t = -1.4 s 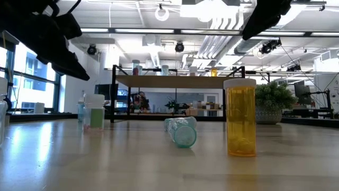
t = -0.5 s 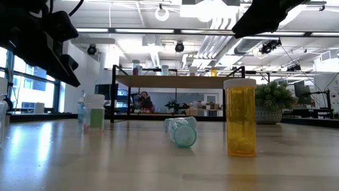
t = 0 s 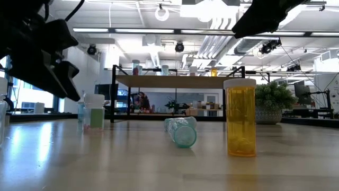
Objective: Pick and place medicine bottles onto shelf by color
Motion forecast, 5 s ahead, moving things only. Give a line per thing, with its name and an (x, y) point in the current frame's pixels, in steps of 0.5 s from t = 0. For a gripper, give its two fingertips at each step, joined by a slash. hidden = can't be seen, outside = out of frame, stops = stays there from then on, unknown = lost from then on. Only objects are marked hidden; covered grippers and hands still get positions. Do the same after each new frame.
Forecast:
clear bottle with green label: (94, 113) (95, 113) (95, 113) (96, 113) (109, 98) (128, 84) (143, 77) (148, 72) (151, 68) (155, 63) (161, 59)
robot's left gripper: (79, 100)/(66, 98) (85, 120)/(75, 121) (95, 128)/(87, 131) (97, 128)/(92, 130) (106, 120)/(102, 120) (131, 104)/(127, 105) (146, 89)/(143, 90) (146, 90)/(144, 91) (155, 80)/(153, 81) (158, 77)/(156, 78) (158, 77)/(157, 77)
robot's right gripper: (232, 31)/(234, 37) (232, 31)/(234, 37) (232, 31)/(234, 37) (232, 31)/(234, 37) (227, 28)/(229, 35) (207, 14)/(207, 24) (184, 10)/(183, 20) (148, 34)/(150, 40) (149, 49)/(151, 52) (150, 51)/(151, 53) (153, 50)/(154, 52)

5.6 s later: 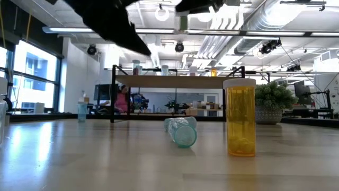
clear bottle with green label: (182, 20) (194, 37) (194, 54) (195, 71) stops
robot's left gripper: (151, 54)/(150, 53) (143, 20)/(141, 13) (140, 19)/(139, 11) (137, 23)/(137, 17) (137, 23)/(137, 17) (134, 30)/(133, 25) (125, 49)/(123, 45) (120, 64)/(118, 59) (120, 60)/(117, 55) stops
robot's right gripper: (177, 10)/(179, 13) (189, 30)/(193, 31) (190, 57)/(195, 58) (190, 66)/(194, 67) (190, 66)/(195, 67) (190, 59)/(198, 61) (195, 49)/(202, 52) (216, 41)/(213, 51) (254, 20)/(232, 37) (256, 34)/(225, 51) (252, 78)/(219, 88)

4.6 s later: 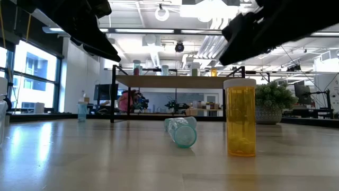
orange pill bottle: (240, 117) (240, 117) (239, 117) (239, 112) (215, 22) (219, 5) (223, 21) (219, 48) (216, 68) (217, 71) (217, 71)
robot's right gripper: (255, 50)/(223, 64) (249, 82)/(216, 91) (242, 90)/(222, 95) (240, 87)/(225, 90) (218, 10)/(211, 14) outside (221, 14)/(225, 15) (216, 45)/(220, 46) (212, 62)/(216, 63) (213, 65)/(217, 66) (213, 66)/(217, 66)

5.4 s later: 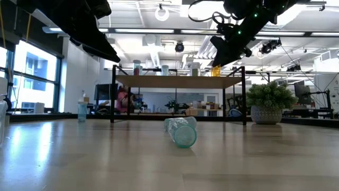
teal pill bottle: (180, 124) (180, 124) (180, 124) (180, 124) (180, 124) (180, 124) (180, 124) (180, 124) (180, 124) (181, 124) (193, 109)
robot's left gripper: (119, 61)/(116, 56) (119, 61)/(116, 56) (122, 61)/(120, 54) (146, 71)/(146, 65) (169, 93)/(172, 90) (174, 107)/(178, 106) (173, 119)/(179, 119) (171, 122)/(175, 123) (170, 124)/(172, 125) (171, 125)/(172, 125) (179, 117)/(179, 115)
robot's right gripper: (213, 66)/(218, 67) (210, 64)/(217, 65) (214, 52)/(220, 54) (212, 45)/(218, 48) (212, 44)/(217, 47) (212, 44)/(218, 48) (213, 45)/(218, 48) (213, 45)/(218, 48) (213, 45)/(218, 48) (213, 45)/(218, 48) (210, 39)/(214, 43)

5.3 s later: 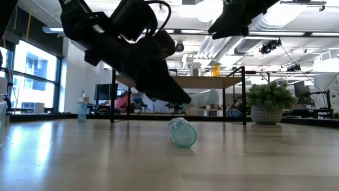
teal pill bottle: (200, 100) (180, 67) (149, 40) (139, 34) (139, 35) (139, 36) (139, 37) (139, 38) (139, 38) (139, 38) (142, 39)
robot's left gripper: (189, 104)/(189, 102) (176, 72)/(176, 68) (140, 41)/(137, 37) (134, 44)/(131, 40) (134, 45)/(131, 40) (134, 46)/(131, 41) (134, 46)/(131, 41) (134, 47)/(131, 42) (134, 48)/(131, 43) stops
robot's right gripper: (208, 33)/(212, 38) (206, 24)/(209, 30) (188, 8)/(188, 17) (162, 13)/(160, 22) (153, 18)/(152, 26) (152, 16)/(150, 26) (149, 17)/(147, 28) (145, 20)/(143, 31) (141, 26)/(140, 34) stops

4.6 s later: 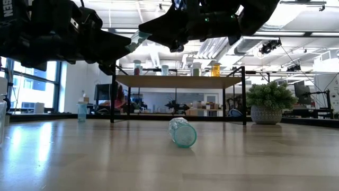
teal pill bottle: (139, 38) (143, 40) (147, 41) (157, 35) (163, 49) (167, 62) (166, 69) stops
robot's left gripper: (134, 48)/(131, 43) (136, 50)/(131, 41) (137, 45)/(134, 34) (134, 55)/(131, 46) (133, 62)/(130, 54) (132, 64)/(130, 57) (132, 64)/(130, 57) (132, 64)/(130, 57) (132, 66)/(129, 59) (131, 72)/(130, 66) (124, 75)/(123, 70)
robot's right gripper: (141, 28)/(140, 33) (141, 29)/(141, 33) (149, 31)/(149, 36) (156, 29)/(158, 32) (166, 39)/(169, 41) (164, 61)/(167, 62) (162, 65)/(164, 67) (162, 67)/(166, 69) (162, 64)/(166, 67) (166, 41)/(170, 45) (181, 27)/(183, 33)

